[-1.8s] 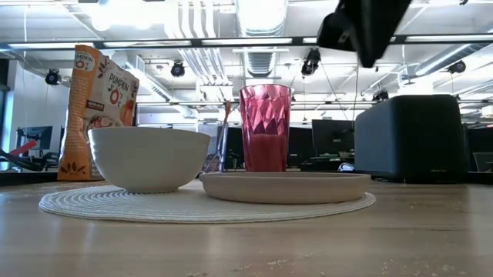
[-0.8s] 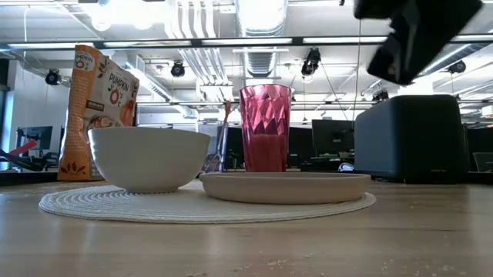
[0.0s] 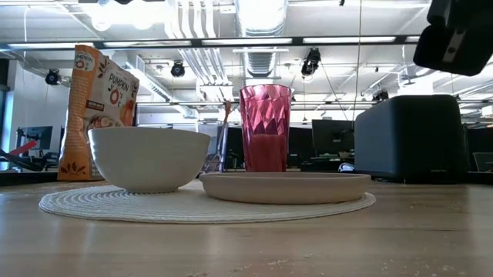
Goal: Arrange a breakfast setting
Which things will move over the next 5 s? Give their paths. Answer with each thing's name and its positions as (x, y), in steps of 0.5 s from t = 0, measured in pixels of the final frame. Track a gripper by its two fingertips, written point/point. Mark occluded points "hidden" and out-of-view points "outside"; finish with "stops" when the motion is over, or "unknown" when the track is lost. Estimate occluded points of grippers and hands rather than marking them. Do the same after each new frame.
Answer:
robot's left gripper: outside outside outside outside outside outside outside (158, 21)/(162, 16) (124, 76)/(128, 75) (63, 89)/(72, 90) (55, 99)/(83, 100)
robot's right gripper: outside/(459, 4) (430, 3)/(427, 16) (403, 55)/(402, 61) (361, 78)/(365, 86) (352, 94)/(362, 100) (355, 76)/(364, 87) stops

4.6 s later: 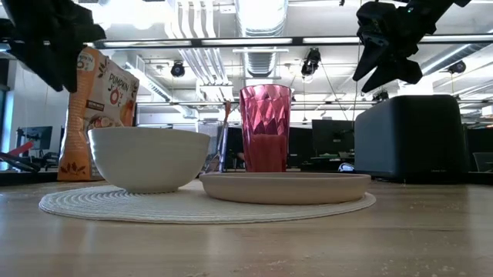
orange Pumpkin O's cereal box: (99, 115) (99, 115) (99, 115) (99, 115) (103, 115) (100, 115) (102, 113) (106, 110) (116, 91) (127, 54) (108, 30)
robot's left gripper: (61, 90)/(72, 91) (55, 99)/(85, 100) (70, 95)/(99, 97) (68, 96)/(98, 100) (83, 96)/(111, 103) (75, 105)/(97, 110) (89, 110)/(92, 111) (100, 107)/(100, 107) (120, 76)/(120, 76) (131, 32)/(131, 32) outside

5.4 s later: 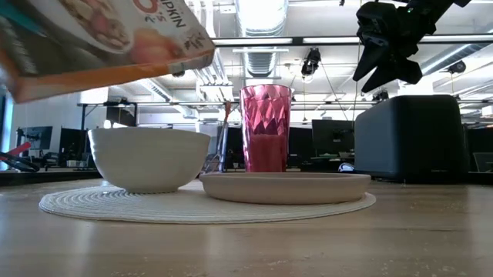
orange Pumpkin O's cereal box: (91, 19) (74, 6) (75, 6) (79, 8) (82, 18) (84, 26) (85, 31) (82, 35) (79, 39) stops

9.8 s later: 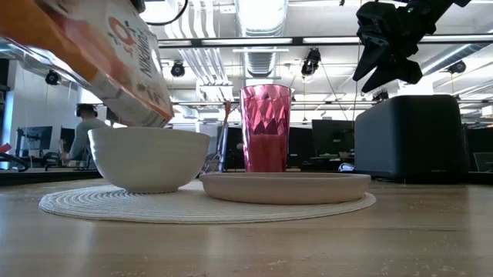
orange Pumpkin O's cereal box: (79, 43) (70, 51) (60, 58) (54, 63) (60, 63) (60, 79) (66, 65) (80, 49) (102, 26) (118, 22) (125, 48)
white bowl: (149, 158) (151, 158) (153, 158) (155, 158) (150, 156) (135, 148) (154, 155) (161, 158) stops
robot's left gripper: outside outside outside outside outside (33, 15)/(33, 15) outside outside outside outside (129, 10)/(129, 10)

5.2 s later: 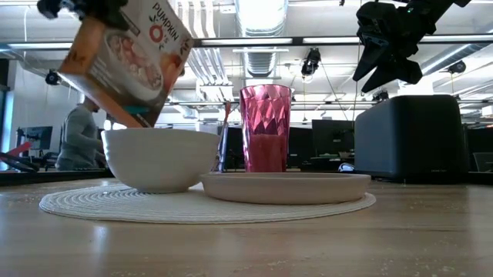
orange Pumpkin O's cereal box: (127, 58) (111, 87) (98, 111) (94, 113) (91, 115) (98, 116) (101, 117) stops
robot's left gripper: (127, 25)/(127, 25) (113, 67)/(113, 67) (96, 95)/(96, 95) (80, 111)/(80, 111) (78, 114)/(80, 114) (75, 123)/(90, 124) (73, 130)/(93, 131) (66, 134)/(85, 137) (107, 116)/(122, 111) (126, 86)/(136, 74) (143, 65)/(148, 53)

